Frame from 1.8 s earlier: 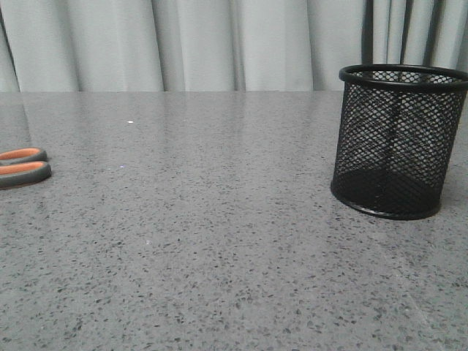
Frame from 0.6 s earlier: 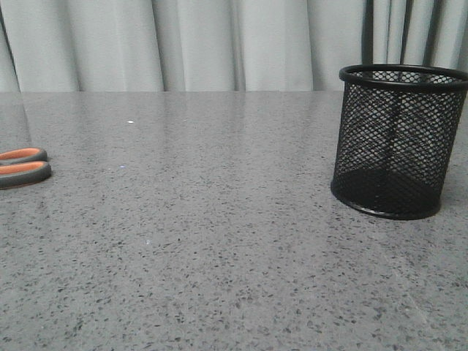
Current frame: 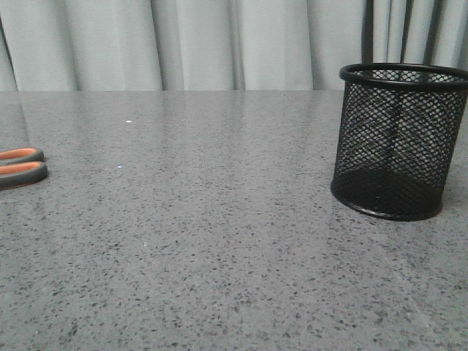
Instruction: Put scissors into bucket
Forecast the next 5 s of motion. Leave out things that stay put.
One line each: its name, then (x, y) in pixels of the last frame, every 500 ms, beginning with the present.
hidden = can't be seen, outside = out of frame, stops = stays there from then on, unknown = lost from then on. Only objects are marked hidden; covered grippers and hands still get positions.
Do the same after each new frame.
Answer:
grey and orange scissors: (20, 167) (20, 167) (20, 167) (20, 167) (20, 167) (20, 167) (46, 139) (78, 103) (111, 67) hidden hidden

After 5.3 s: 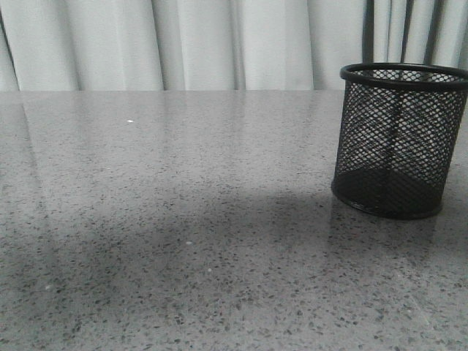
grey and orange scissors: hidden hidden hidden (443, 35) (412, 59) (412, 94) stops
black mesh bucket: (397, 140) (397, 140) (397, 140) (395, 139) (385, 135) (382, 133) stops

